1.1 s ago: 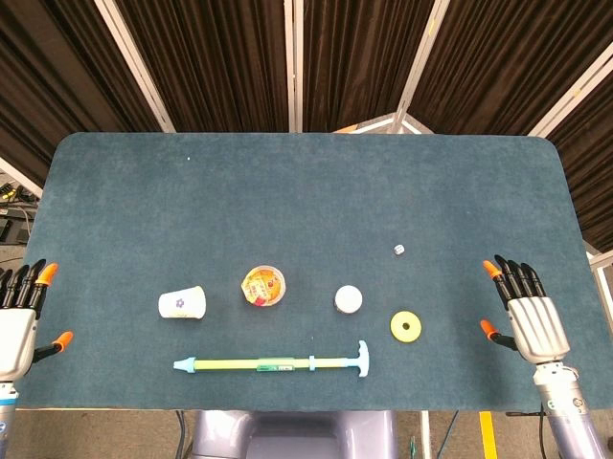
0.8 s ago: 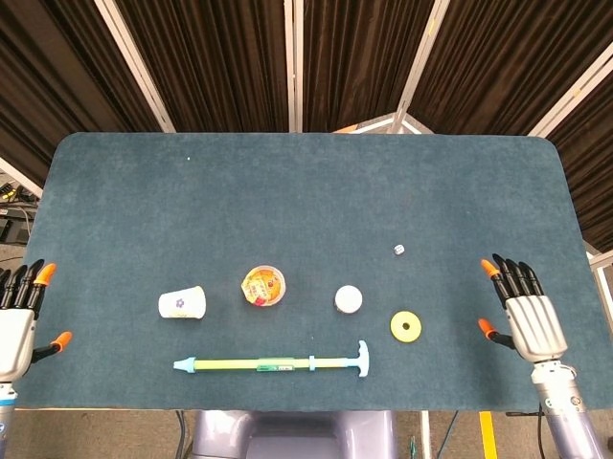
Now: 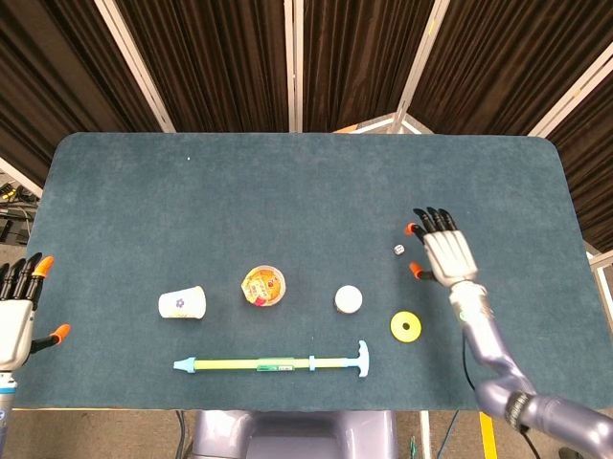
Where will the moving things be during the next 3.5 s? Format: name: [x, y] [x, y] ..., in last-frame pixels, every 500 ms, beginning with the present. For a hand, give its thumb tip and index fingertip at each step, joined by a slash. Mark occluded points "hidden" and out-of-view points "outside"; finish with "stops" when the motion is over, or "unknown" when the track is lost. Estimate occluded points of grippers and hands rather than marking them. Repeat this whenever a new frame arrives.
small white die: [399, 250] [399, 250] [399, 250] [399, 250] [398, 251] [393, 247] [420, 248] [422, 267]
right hand: [413, 265]/[407, 230] [407, 260]/[400, 230] [405, 258]/[399, 234] [403, 258]/[400, 239] [400, 257]/[398, 243] [395, 252]/[393, 241] [423, 253]/[421, 241] [462, 271]/[461, 241]

